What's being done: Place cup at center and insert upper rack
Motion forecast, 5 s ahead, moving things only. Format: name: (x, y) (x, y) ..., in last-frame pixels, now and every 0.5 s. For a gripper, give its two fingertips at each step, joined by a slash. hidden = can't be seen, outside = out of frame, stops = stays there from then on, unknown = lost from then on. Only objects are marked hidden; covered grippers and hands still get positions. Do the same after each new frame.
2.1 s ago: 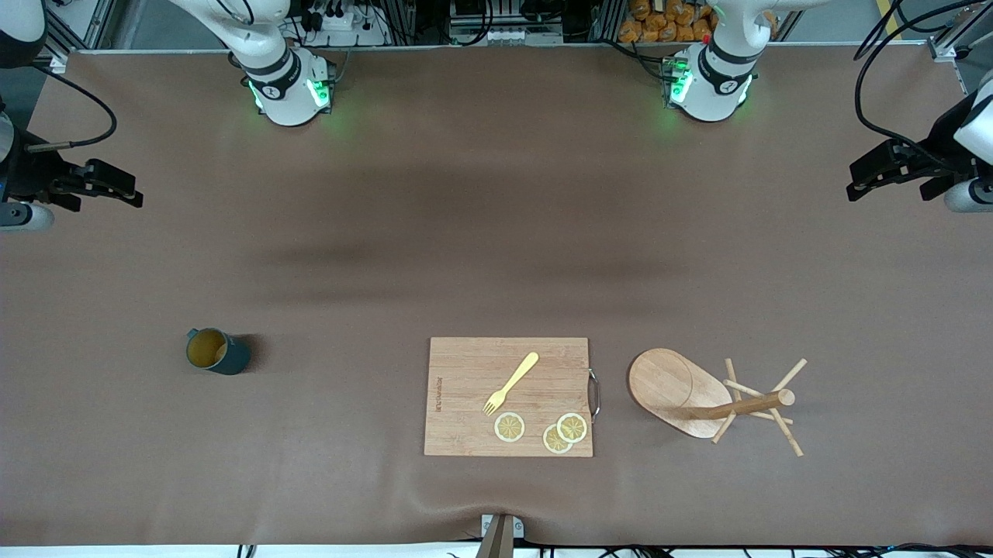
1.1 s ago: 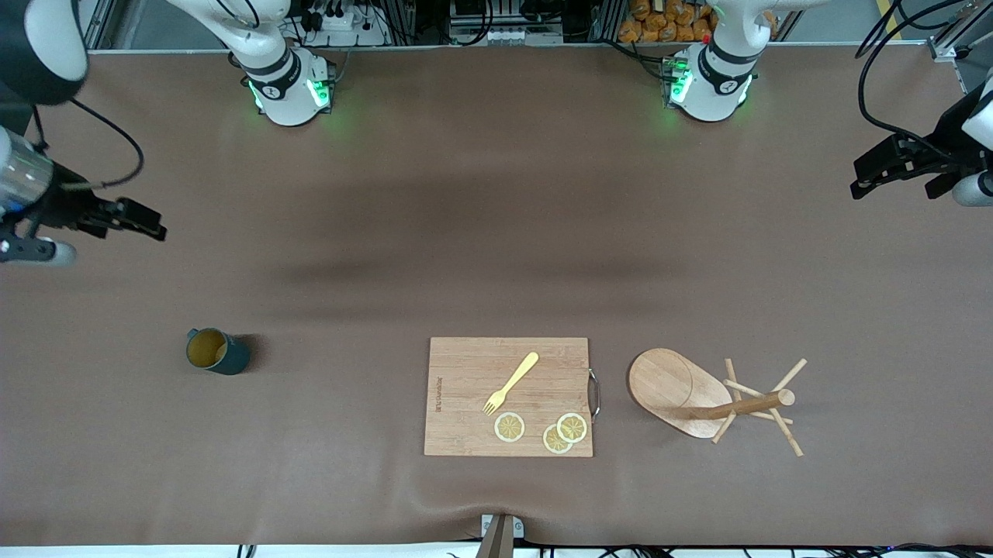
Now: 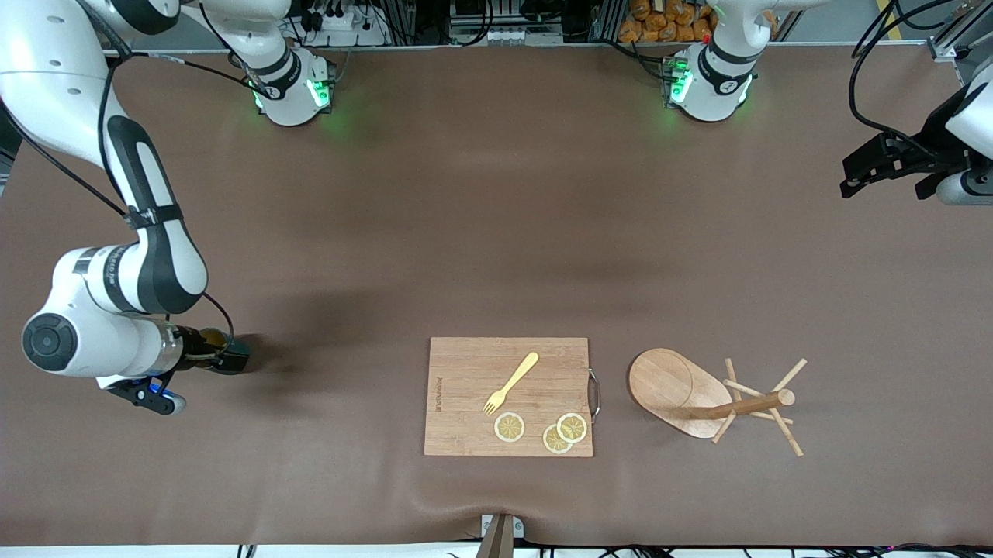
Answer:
dark teal cup: (217, 352) (217, 352) (217, 352) (214, 351) (212, 344) (252, 315) (344, 254) (440, 188) (507, 180) (531, 191) (535, 200)
robot's left gripper: (845, 193)/(914, 194) (847, 193)/(915, 194) (846, 194)/(915, 194) (844, 195)/(912, 195) (838, 199)/(905, 200) (836, 199)/(904, 200) (837, 199)/(904, 200) (838, 199)/(906, 200) (844, 202)/(912, 202) (839, 219)/(905, 219) (830, 219)/(897, 220)
robot's right gripper: (202, 343)/(241, 359) (205, 349)/(244, 364) (212, 351)/(238, 361) (221, 356)/(223, 356) (220, 349)/(222, 350) (255, 319)/(258, 320) (356, 249)/(358, 250) (456, 184)/(458, 184) (527, 169)/(529, 170) (546, 189)/(548, 189) (551, 202)/(553, 202)

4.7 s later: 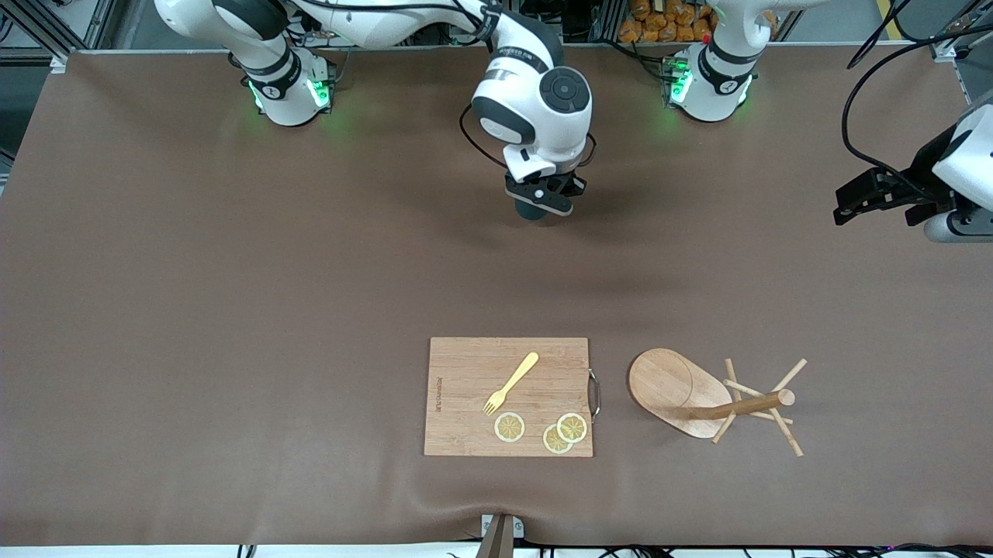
robot's left gripper: (838, 220)/(904, 220) (827, 219)/(893, 220) (819, 218)/(885, 220) (811, 217)/(877, 221) (808, 216)/(874, 219) (801, 205)/(868, 208) (719, 188)/(783, 188) (670, 175)/(731, 175) (603, 187)/(657, 185) (572, 194)/(621, 192) (538, 194)/(583, 189)
robot's right gripper: (549, 195)/(551, 195) (553, 202)/(555, 203) (549, 209)/(550, 209) (545, 209)/(552, 211) (533, 202)/(565, 217) (513, 217)/(554, 234) (428, 236)/(477, 246) (277, 229)/(330, 236) (123, 233)/(178, 233) (80, 211)/(138, 212) (64, 198)/(123, 202)

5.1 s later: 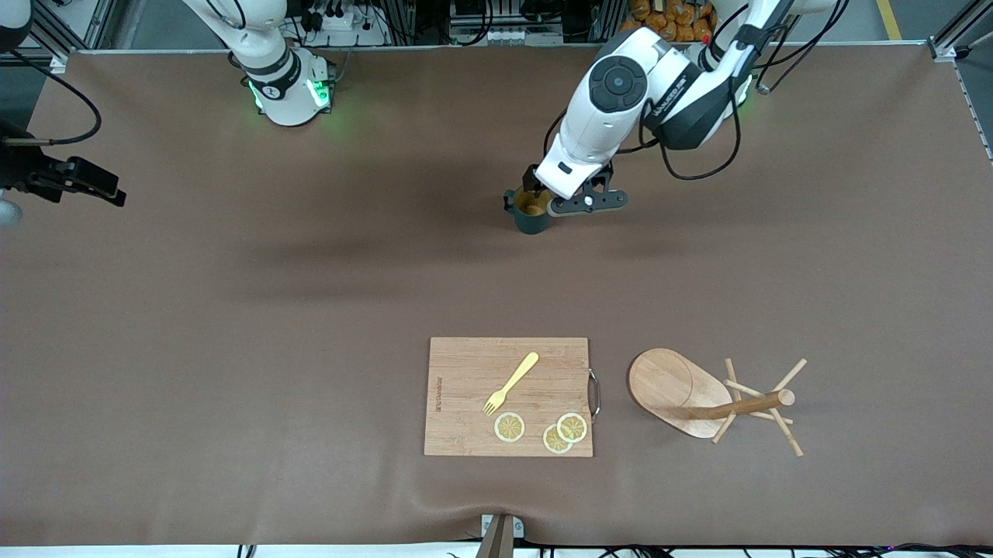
robot's left gripper: (536, 193)/(581, 188) (529, 189)/(569, 180) (500, 181)/(531, 163) (462, 187)/(484, 168) (471, 191)/(489, 173) (482, 189)/(495, 172) (490, 205)/(503, 188) (501, 205)/(513, 187) (505, 204)/(513, 191) (510, 211)/(518, 198) (510, 209)/(515, 202)

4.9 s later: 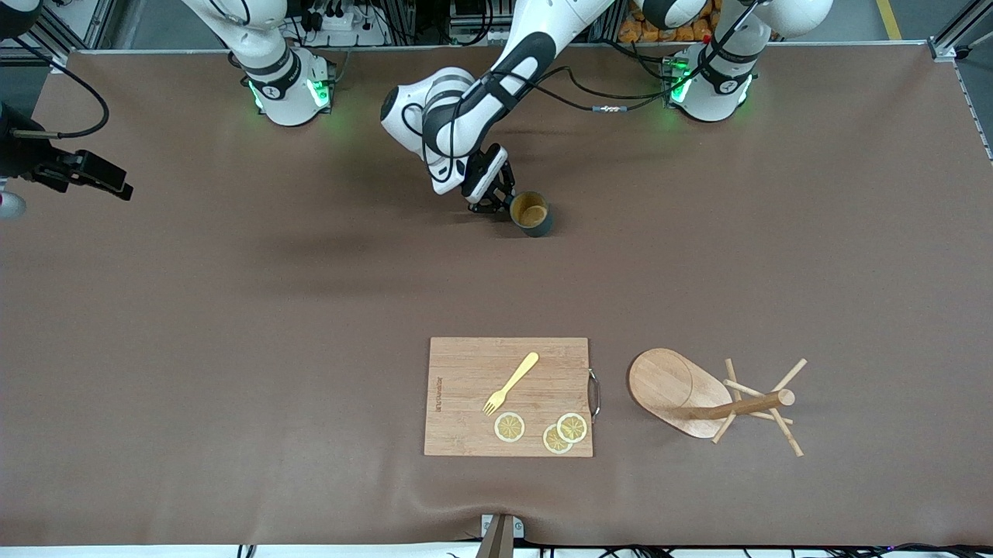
dark teal cup: (531, 214) (525, 222) (529, 239) (545, 259) (551, 275) (563, 287) (591, 308) (664, 349) (687, 363) (696, 370) (700, 375)
robot's left gripper: (511, 209)/(516, 201) (504, 217)/(509, 210) (500, 231)/(505, 223) (510, 246)/(515, 236) (531, 264)/(536, 253) (548, 278)/(551, 266) (586, 306)/(587, 292) (676, 348)/(674, 333) (715, 365)/(712, 351) (719, 368)/(716, 354) (715, 373)/(712, 359)
robot's right gripper: (69, 187)/(128, 194) (69, 188)/(128, 195) (70, 189)/(129, 196) (71, 189)/(129, 196) (70, 192)/(129, 199) (75, 199)/(135, 205) (76, 202)/(135, 208) (77, 203)/(137, 208) (83, 203)/(142, 208) stops

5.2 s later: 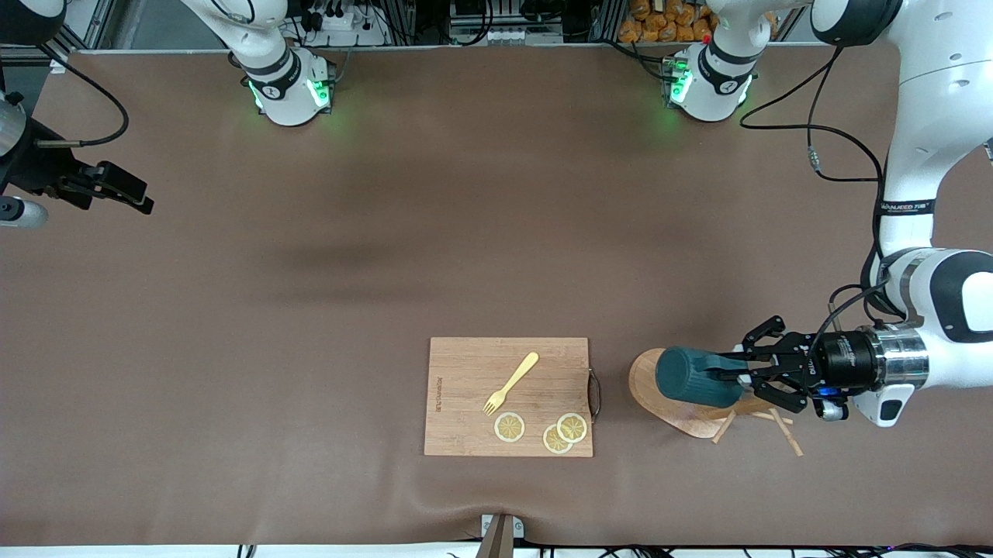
dark teal cup: (701, 377) (716, 380) (726, 380) (729, 380) (727, 382) stops
robot's left gripper: (719, 374)/(716, 361) (730, 377)/(727, 364) (747, 374)/(744, 361) (747, 375)/(744, 363) (743, 377)/(740, 365) (749, 379)/(745, 367) (753, 390)/(741, 354) (782, 389)/(762, 337) (809, 351)/(791, 302) (753, 295)/(769, 261) (742, 264)/(787, 245)

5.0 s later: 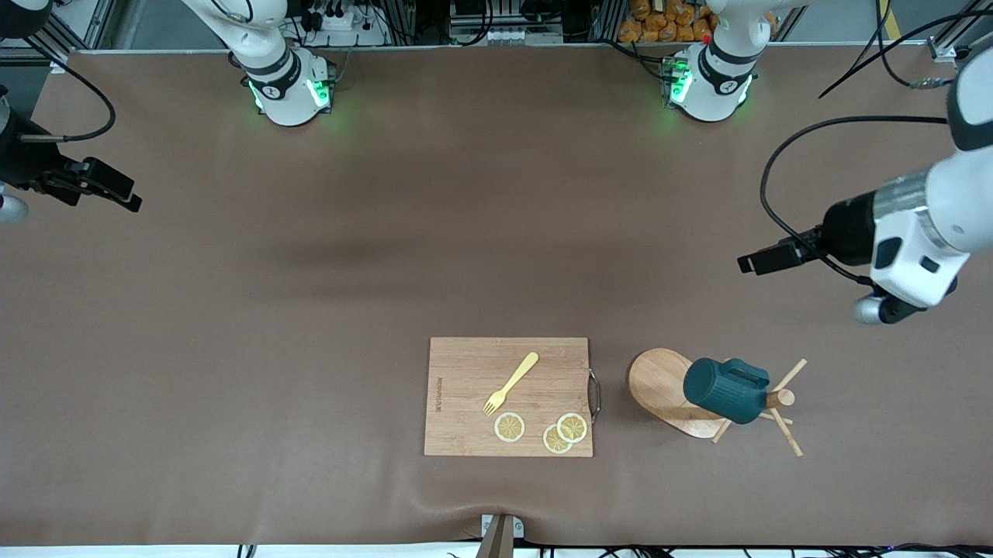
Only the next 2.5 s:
robot's left gripper: (742, 265)/(787, 245) (762, 266)/(818, 252) (783, 245)/(844, 237) (816, 226)/(880, 220) (829, 216)/(892, 209) (826, 203)/(889, 198)

